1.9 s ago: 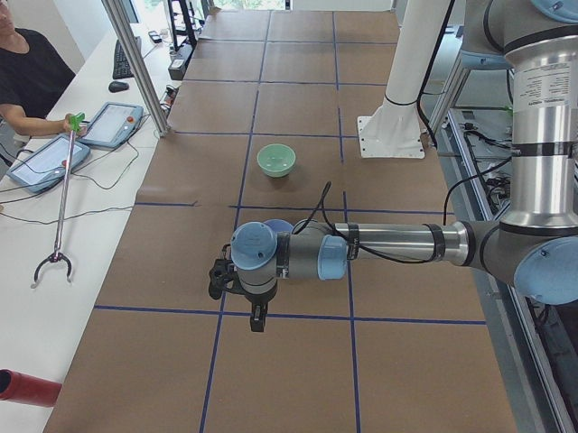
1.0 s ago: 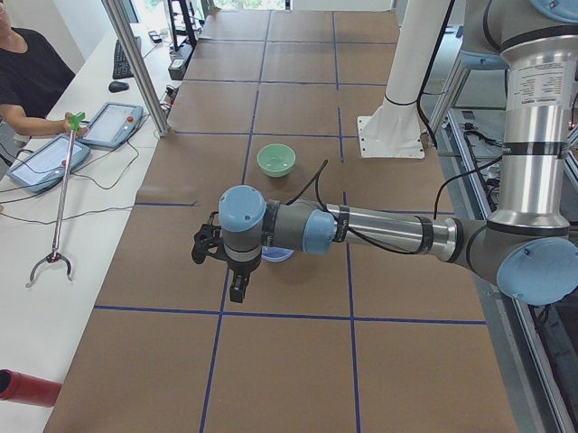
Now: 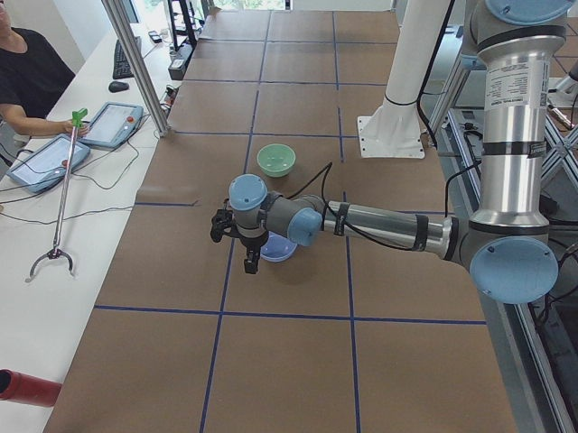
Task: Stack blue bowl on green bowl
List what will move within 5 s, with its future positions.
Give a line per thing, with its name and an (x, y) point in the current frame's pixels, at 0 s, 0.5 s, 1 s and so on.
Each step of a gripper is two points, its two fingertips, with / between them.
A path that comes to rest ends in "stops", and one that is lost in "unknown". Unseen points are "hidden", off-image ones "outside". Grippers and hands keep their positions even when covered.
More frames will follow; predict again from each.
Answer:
blue bowl: (275, 241) (275, 241) (274, 241) (272, 227) (270, 213) (269, 197) (269, 166) (269, 140) (271, 143) (273, 147) (274, 153)
black robot gripper: (250, 273)/(254, 258) (262, 274)/(265, 258) (274, 275)/(275, 259) (268, 258)/(270, 245) (263, 240)/(265, 232) (259, 221)/(261, 215) (265, 185)/(266, 180) (270, 156)/(270, 151) (272, 158)/(272, 154) (274, 161)/(274, 157) (275, 166)/(275, 161)

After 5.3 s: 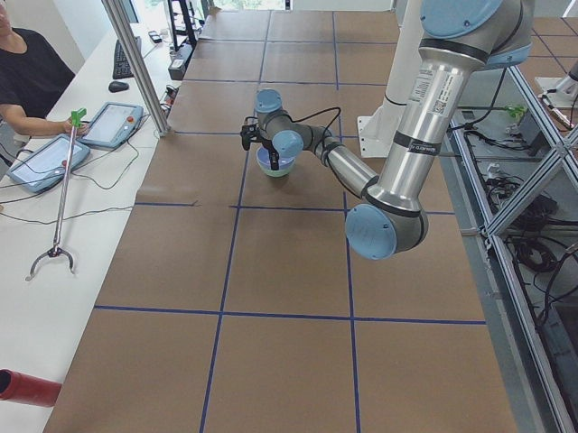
black robot gripper: (275, 170)/(275, 163) (256, 171)/(258, 161) (249, 202)/(253, 190) (251, 255)/(257, 241) (252, 308)/(261, 293) (257, 326)/(264, 310) (263, 330)/(266, 312) (265, 334)/(266, 316) (263, 338)/(264, 320) stops

